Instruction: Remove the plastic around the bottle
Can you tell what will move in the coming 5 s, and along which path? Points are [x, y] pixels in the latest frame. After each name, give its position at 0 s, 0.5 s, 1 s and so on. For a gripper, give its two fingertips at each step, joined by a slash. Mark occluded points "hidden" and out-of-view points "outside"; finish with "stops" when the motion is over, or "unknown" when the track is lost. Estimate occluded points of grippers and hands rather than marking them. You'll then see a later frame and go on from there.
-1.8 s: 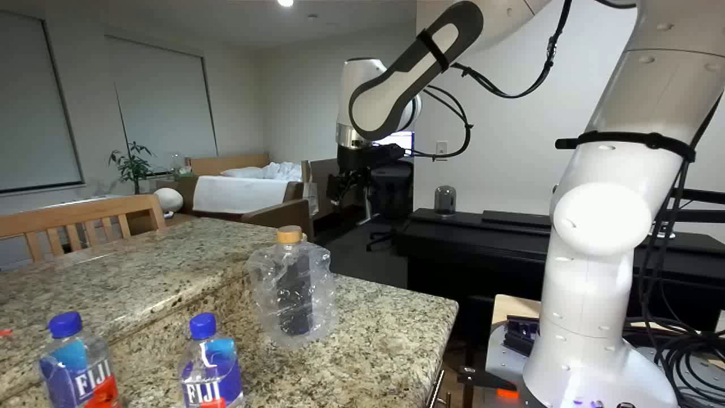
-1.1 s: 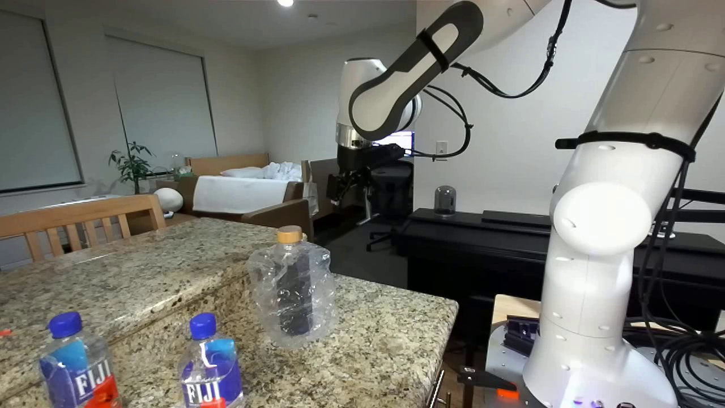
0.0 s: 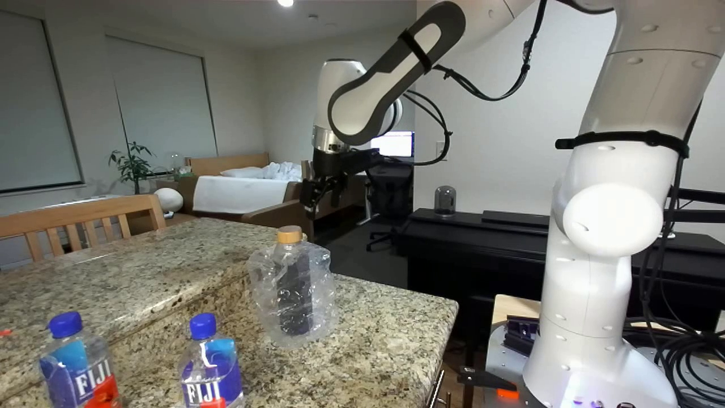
gripper: [334, 207]/[312, 219] [310, 209]/[286, 219] [289, 207]/[265, 216] [274, 207]/[251, 218] [279, 210]/[258, 223] [286, 223]/[268, 237] [291, 235]/[275, 249] [291, 242]/[277, 258] [294, 250]/[281, 266] [298, 252]/[287, 270] [296, 247]/[287, 266]

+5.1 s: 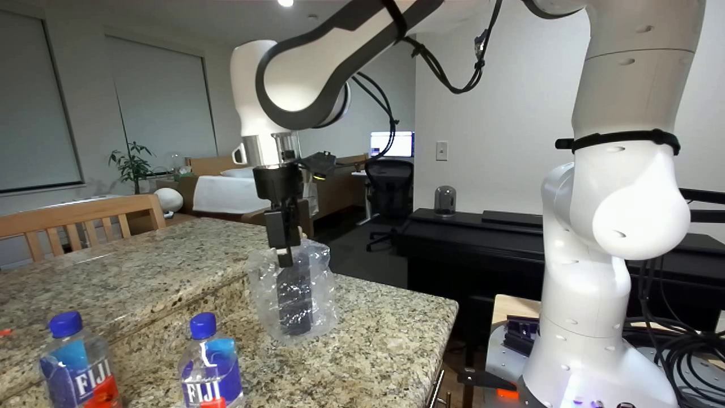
gripper: [295, 246]/[287, 266] [290, 242]/[281, 262] [289, 240]/[281, 260] [293, 242]/[285, 262] [294, 250]/[285, 269] [300, 265]/[290, 284] [302, 274]/[293, 291] [293, 276]/[290, 284] [291, 277]/[290, 279] [282, 263]/[280, 265] [271, 244]/[270, 246]

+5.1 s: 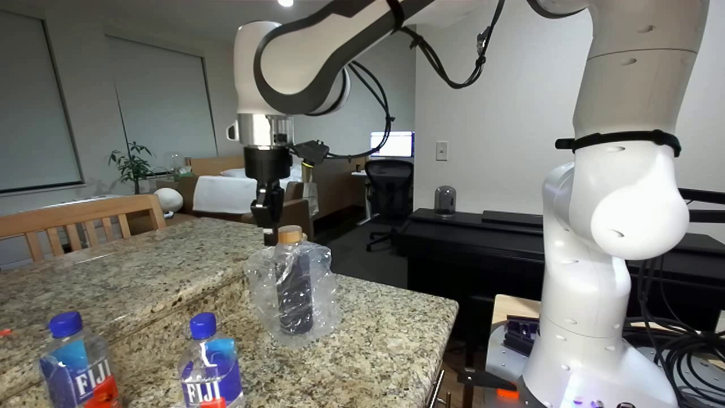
gripper: [273, 243]/[271, 245] [289, 240]/[282, 251] [299, 237]/[289, 255] [302, 240]/[292, 258] [303, 246]/[291, 264] [300, 253]/[287, 271] [284, 253]/[271, 271] [287, 259]/[273, 278] [291, 267]/[282, 282] [293, 276]/[290, 281] [291, 279]/[290, 281]

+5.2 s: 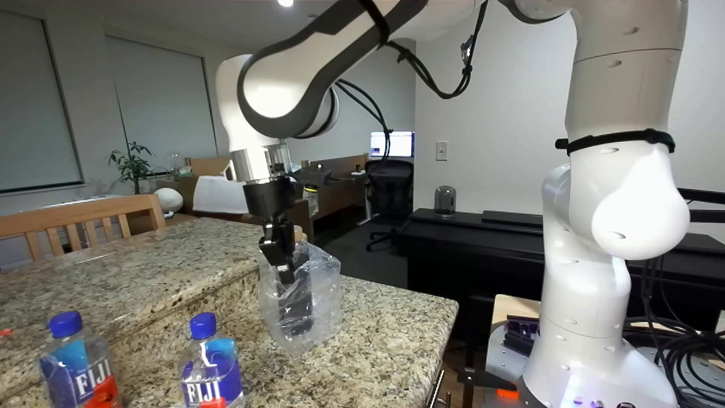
gripper: [290, 280]/[289, 283] [289, 280]/[287, 282] [293, 276]/[289, 280] [299, 271]/[289, 283] [302, 273]/[292, 285] [299, 281]/[296, 285] [297, 282]/[296, 284] [279, 273]/[276, 275] [272, 264]/[269, 265] [270, 253]/[267, 253] [268, 239]/[265, 239]

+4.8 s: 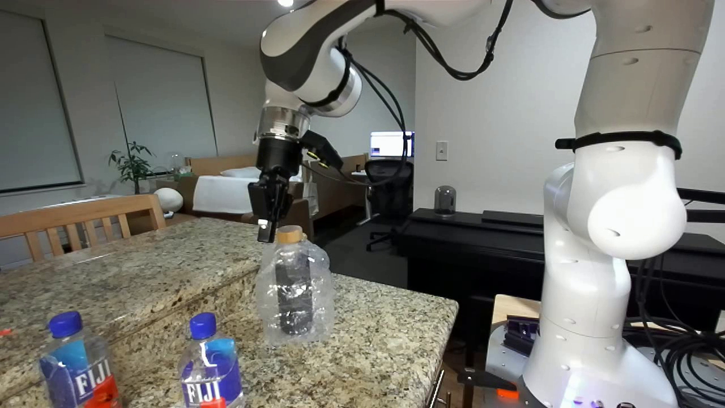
gripper: [267, 243]/[265, 243] [273, 239]/[267, 239] [288, 241]/[272, 240] [296, 247]/[276, 249] [299, 256]/[282, 261] [299, 256]/[284, 264] [284, 251]/[271, 263] [283, 243]/[273, 258] [292, 251]/[283, 266] [296, 260]/[289, 276] [293, 265]/[288, 284]

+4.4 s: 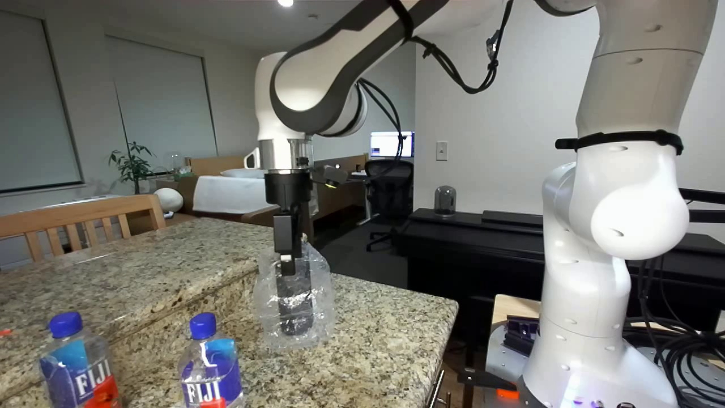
clear plastic air-cushion wrap: [293, 296] [292, 297] [291, 298] [290, 298] [290, 298] [290, 297] [289, 294] [286, 289] [283, 274] [280, 253] [276, 231]
gripper: [297, 259]/[289, 275] [294, 266]/[289, 284] [283, 262]/[286, 287] [280, 265]/[289, 293] [287, 269]/[297, 295] [290, 288]/[295, 300] [279, 284]/[280, 287] [272, 274]/[274, 278] [259, 250]/[260, 255] [248, 227]/[249, 232] [236, 199]/[235, 204]

